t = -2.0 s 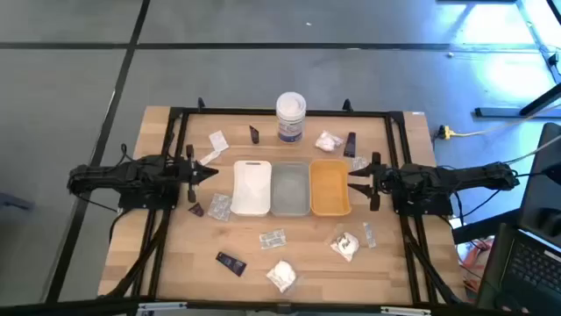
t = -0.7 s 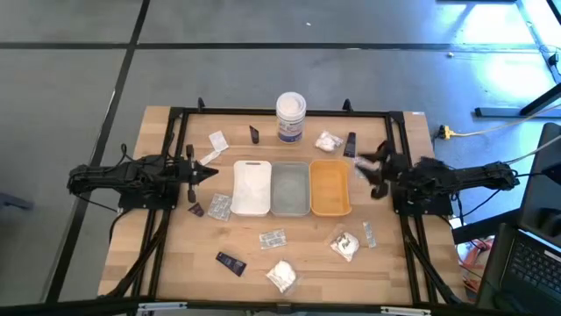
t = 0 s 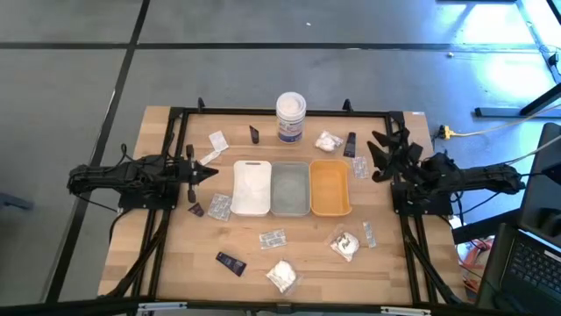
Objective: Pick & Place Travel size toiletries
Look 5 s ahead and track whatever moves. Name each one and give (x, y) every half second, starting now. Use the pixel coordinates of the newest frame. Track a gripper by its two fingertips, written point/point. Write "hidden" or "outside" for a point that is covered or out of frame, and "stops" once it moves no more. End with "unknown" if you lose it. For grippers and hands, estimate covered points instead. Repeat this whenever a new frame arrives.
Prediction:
robot's right gripper: (368, 140)/(373, 131) (356, 133)/(363, 128) (349, 121)/(356, 118) (345, 108)/(354, 107) (343, 113)/(353, 112) (342, 116)/(351, 117) (349, 124)/(359, 124) (350, 129)/(360, 130) (350, 130)/(359, 131) (346, 135)/(356, 135) (347, 135)/(353, 135)

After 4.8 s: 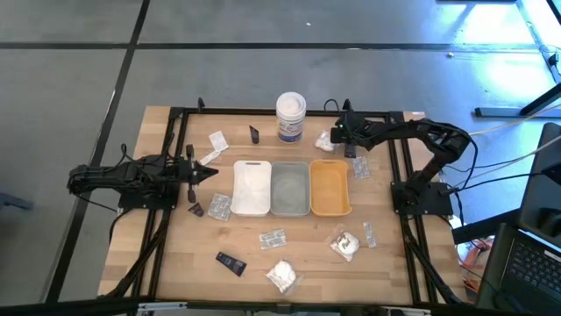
dark navy tube: (350, 146) (347, 144) (365, 143) (366, 144) (367, 145) hidden hidden hidden hidden hidden hidden
robot's right gripper: (347, 135)/(355, 135) (341, 131)/(348, 131) (339, 125)/(346, 124) (361, 136)/(364, 133) (356, 144)/(357, 142) (367, 127)/(368, 126) (367, 150)/(367, 142) (363, 156)/(362, 143) (362, 155)/(362, 143) (363, 155)/(362, 145) (353, 141)/(354, 134)

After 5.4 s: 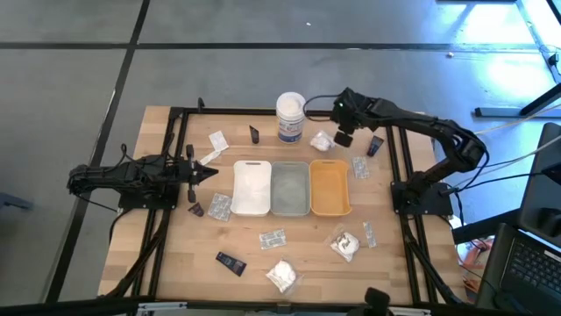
robot's right gripper: (342, 124)/(344, 120) (345, 123)/(346, 122) (355, 145)/(356, 145) (364, 158)/(365, 158) (356, 160)/(360, 158) (352, 158)/(360, 155) (361, 154)/(371, 153) (364, 152)/(377, 155) (362, 148)/(374, 152) (367, 149)/(377, 153) (368, 151)/(375, 154)

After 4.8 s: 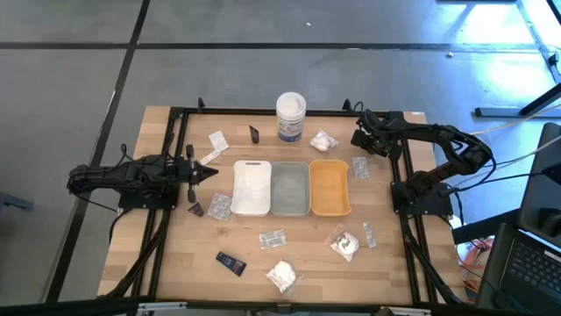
dark navy tube: (374, 146) (374, 146) (369, 147) (355, 141) (335, 148) (333, 163) (330, 178) (331, 182) (333, 183) (330, 184) (325, 185)
robot's right gripper: (367, 151)/(375, 154) (367, 152)/(374, 155) (361, 155)/(368, 156) (349, 146)/(355, 147) (331, 160)/(336, 160) (327, 186)/(331, 185) (328, 192)/(333, 191) (327, 193)/(333, 193) (332, 193)/(339, 192) (323, 196)/(334, 194) (318, 182)/(324, 179)

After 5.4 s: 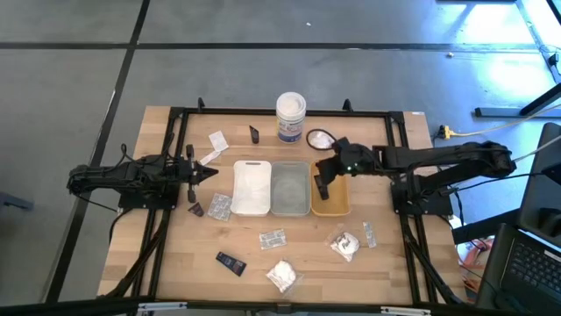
robot's right gripper: (316, 164)/(319, 162) (350, 157)/(353, 156) (366, 140)/(373, 137) (360, 136)/(365, 134) (361, 142)/(368, 140) (359, 150)/(366, 148) (359, 157)/(366, 157) (368, 167)/(375, 167) (364, 169)/(374, 169) stops

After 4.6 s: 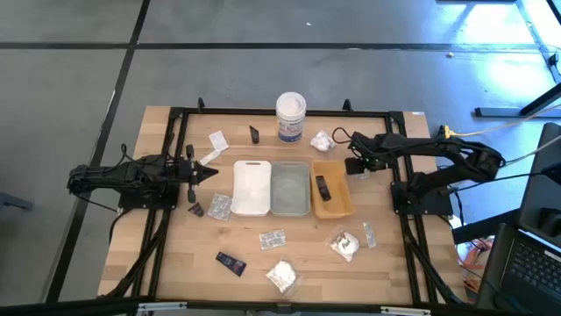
clear silvery packet: (360, 168) (362, 169) (362, 168) (353, 160) (339, 147) (325, 147) (312, 161) (306, 171) (299, 168) (299, 160) (300, 157)
robot's left gripper: (219, 172)/(219, 172) (219, 172)/(219, 172) (219, 172)/(219, 172) (219, 172)/(219, 172) (219, 172)/(219, 172) (219, 171)/(219, 171) (219, 169)/(219, 169) (236, 169)/(235, 169) (263, 162)/(262, 171) (282, 157)/(283, 167) (292, 152)/(294, 162)
robot's right gripper: (360, 170)/(371, 168) (360, 171)/(369, 170) (364, 171)/(367, 170) (369, 169)/(369, 169) (343, 139)/(343, 139) (327, 146)/(327, 146) (310, 167)/(310, 167) (305, 174)/(305, 174) (294, 169)/(295, 169) (300, 154)/(300, 154) (300, 154)/(300, 154)

